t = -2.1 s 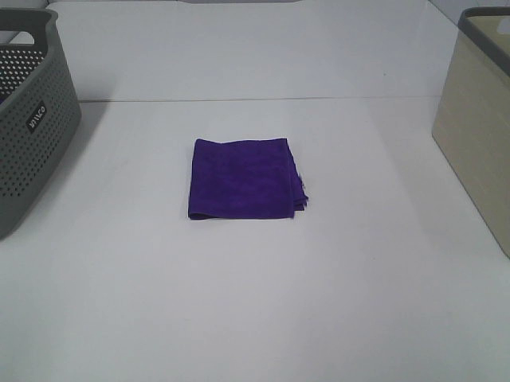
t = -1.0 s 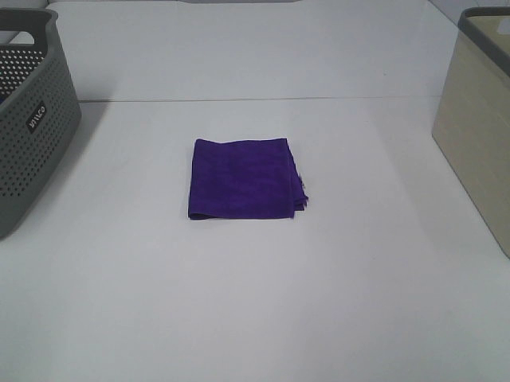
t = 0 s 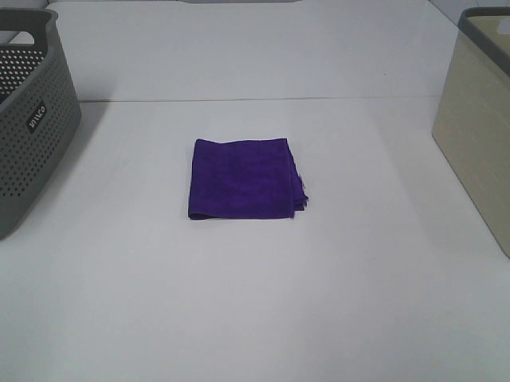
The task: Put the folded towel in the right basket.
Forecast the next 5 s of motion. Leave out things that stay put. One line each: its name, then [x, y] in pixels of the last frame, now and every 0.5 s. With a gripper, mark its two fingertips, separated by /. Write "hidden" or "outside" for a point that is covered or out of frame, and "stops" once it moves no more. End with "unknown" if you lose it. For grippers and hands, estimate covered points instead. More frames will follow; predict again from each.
folded purple towel: [244, 179] [244, 179] [244, 179] [244, 179] [244, 179] [244, 179] [244, 179] [244, 179] [244, 179] [240, 179] [214, 180]
black robot gripper: outside outside outside outside outside [438, 83]/[498, 104] [286, 132]/[350, 152] [282, 172]/[340, 188] [273, 168]/[328, 188] [255, 163]/[305, 187] [220, 177]/[256, 190]

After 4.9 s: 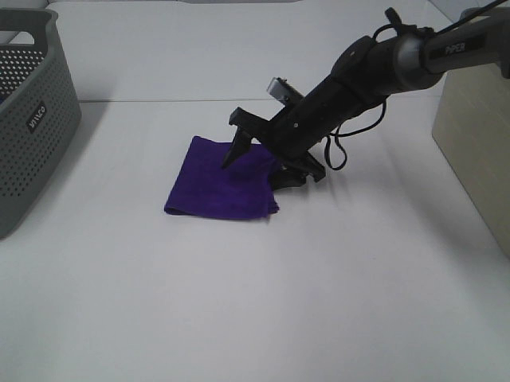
folded purple towel: [226, 180] [196, 179] [230, 168] [300, 51] [451, 7] hidden hidden hidden hidden hidden hidden
black robot gripper: [222, 168]/[271, 188] [221, 186]/[230, 185] [240, 145]/[250, 143] outside outside outside outside outside outside outside outside

